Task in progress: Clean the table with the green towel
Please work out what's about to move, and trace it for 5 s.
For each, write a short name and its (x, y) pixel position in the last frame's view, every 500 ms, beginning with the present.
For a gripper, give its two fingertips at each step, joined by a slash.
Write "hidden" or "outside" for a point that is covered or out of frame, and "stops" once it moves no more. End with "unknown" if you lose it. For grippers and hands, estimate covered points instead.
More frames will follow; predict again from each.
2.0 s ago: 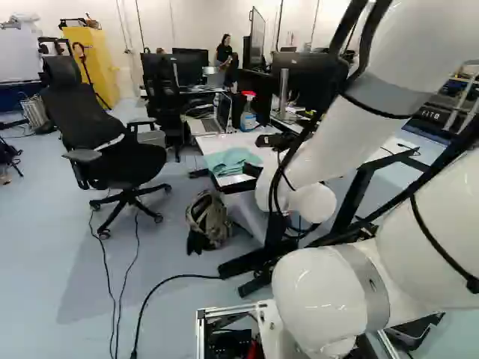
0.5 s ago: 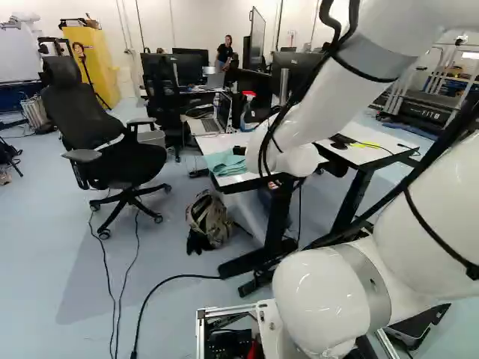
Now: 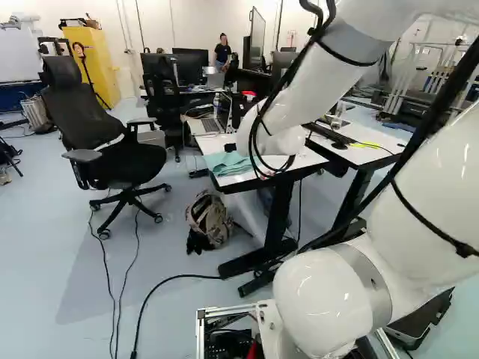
robot's right gripper: (229, 148)/(259, 146) (222, 150)/(251, 147) (217, 150)/(246, 146) (213, 147)/(241, 143) (210, 147)/(238, 143) (210, 148)/(238, 144) (210, 155)/(237, 150) (210, 159)/(237, 155) stops

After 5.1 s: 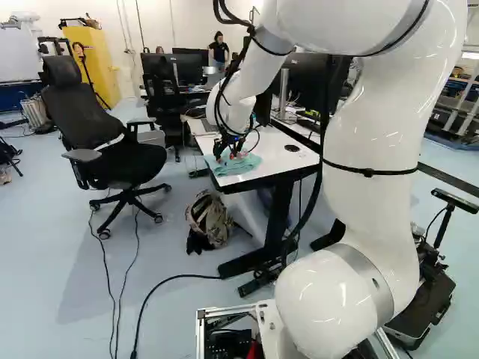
green towel: (232, 162) (232, 161) (233, 160) (235, 156) (238, 150) (243, 145) (249, 141) (255, 138) (259, 137) (259, 138) (259, 141)
robot's right gripper: (214, 160)/(232, 157) (223, 160)/(224, 160) (223, 156)/(224, 156) (227, 149)/(228, 148) (234, 140)/(235, 140) (242, 131)/(243, 131) (250, 129)/(251, 129) (257, 126)/(258, 126) (261, 124)/(262, 124) (260, 124)/(261, 124) (260, 129)/(260, 129)

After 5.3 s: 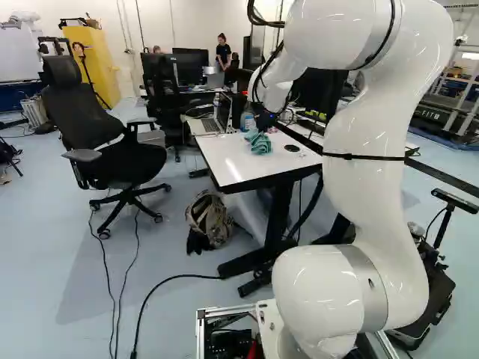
robot's right gripper: (259, 133)/(260, 133) (259, 139)/(259, 139) (258, 141)/(259, 141) (259, 147)/(260, 147) (259, 148)/(260, 148) (256, 146)/(257, 146) (253, 142)/(254, 142) (250, 140)/(251, 140) (252, 142)/(253, 142) (255, 146)/(256, 146) (257, 148)/(258, 148)

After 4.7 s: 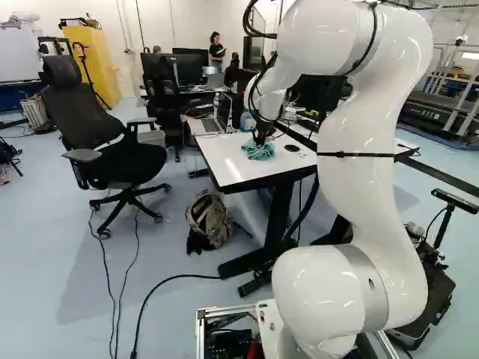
robot's right gripper: (257, 148)/(258, 148) (255, 147)/(256, 147) (252, 143)/(252, 143) (250, 139)/(250, 139) (254, 138)/(255, 138) (254, 142)/(255, 142) (252, 146)/(252, 146) (248, 150)/(249, 150) (248, 151)/(249, 151) (248, 147)/(249, 147) (248, 145)/(249, 145)

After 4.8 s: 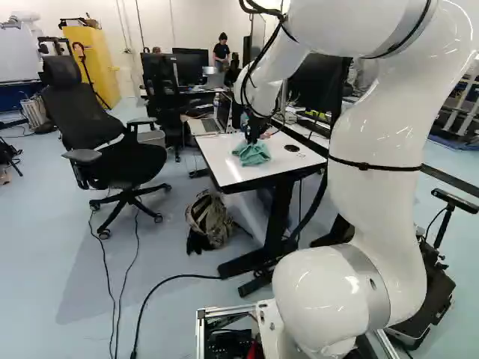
green towel: (251, 153) (251, 153) (252, 151) (253, 150) (253, 147) (251, 144) stops
robot's right gripper: (248, 145)/(249, 145) (248, 145)/(249, 145) (248, 145)/(249, 145) (249, 143)/(250, 143) (249, 139)/(250, 138) (249, 135)/(250, 135) (249, 136)/(250, 135) (249, 141)/(249, 141) stops

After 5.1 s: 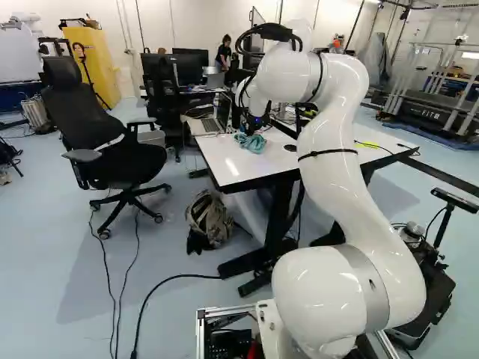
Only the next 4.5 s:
green towel: (251, 142) (251, 144) (253, 148) (254, 148) (255, 146) (252, 144) (250, 146) (251, 150) (252, 153) (252, 154)
robot's right gripper: (248, 140)/(248, 140) (248, 142)/(249, 142) (249, 146)/(250, 146) (250, 146)/(251, 146) (253, 143)/(254, 143) (246, 141)/(247, 141) (245, 144)/(245, 144) (246, 148)/(247, 148) (248, 151)/(248, 151) (249, 146)/(250, 146)

